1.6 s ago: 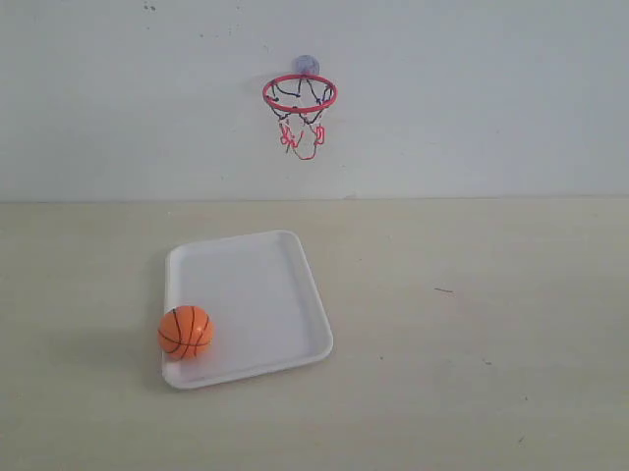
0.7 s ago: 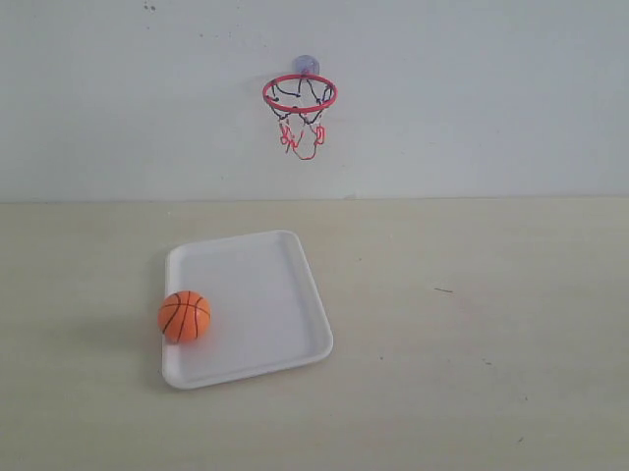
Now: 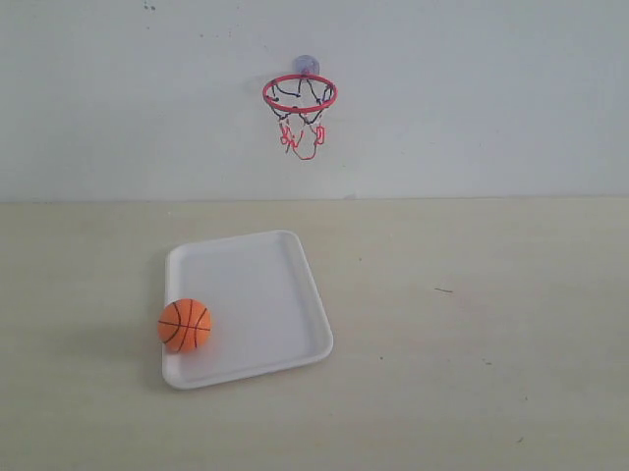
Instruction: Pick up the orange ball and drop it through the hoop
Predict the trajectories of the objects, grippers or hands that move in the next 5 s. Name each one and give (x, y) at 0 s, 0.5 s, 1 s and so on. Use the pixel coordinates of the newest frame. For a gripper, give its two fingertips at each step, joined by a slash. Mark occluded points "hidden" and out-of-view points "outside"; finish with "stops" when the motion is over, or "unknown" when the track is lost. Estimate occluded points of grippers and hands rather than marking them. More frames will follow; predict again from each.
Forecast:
orange basketball: (185, 326) (184, 324) (184, 323) (184, 322) (184, 322) (184, 322) (184, 322) (184, 322) (184, 322) (180, 325) (171, 313)
robot's right gripper: outside outside outside outside (505, 244)/(505, 244) (196, 312)/(227, 285) (142, 323)/(215, 302) (132, 319)/(204, 304) (146, 319)/(214, 305) (144, 319)/(203, 306) (154, 321)/(193, 314)

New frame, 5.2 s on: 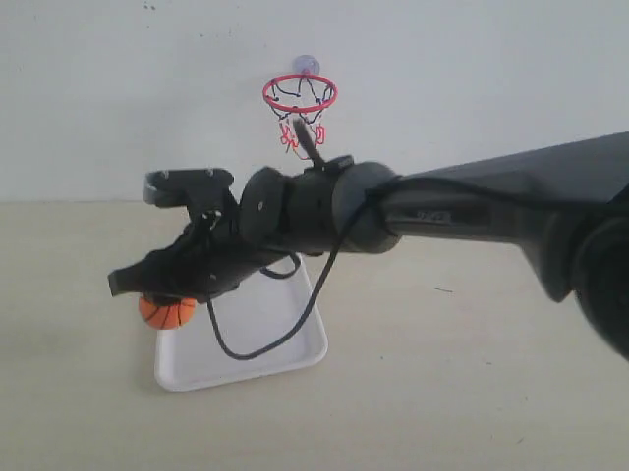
orange basketball: (167, 303) (233, 257) (333, 209) (448, 147) (403, 85) (345, 71) (310, 62) (293, 93) (245, 172) (185, 221) (117, 223)
robot's right gripper: (144, 297)/(184, 289) (155, 244)/(196, 225) (314, 187)/(350, 176) (433, 132)/(463, 133) (391, 69)/(414, 77) (307, 51)/(331, 54) (303, 48)/(329, 52) (298, 43)/(340, 54) (317, 50)/(323, 51) (355, 86)/(355, 86) (402, 136)/(402, 136)

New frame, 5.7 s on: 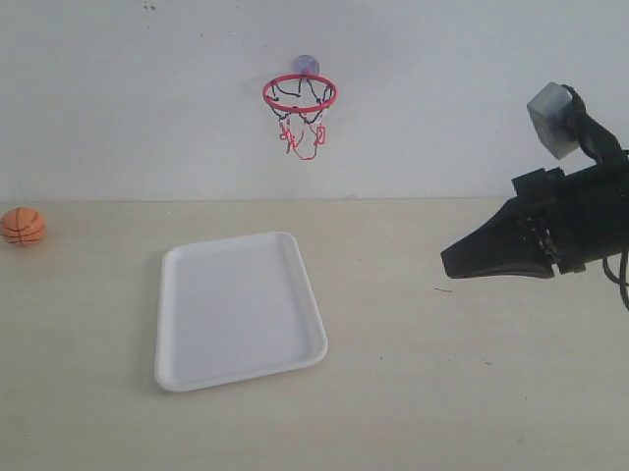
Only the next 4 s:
robot's right gripper: (444, 264)/(445, 264) (432, 201)/(432, 201) outside outside outside outside outside stops

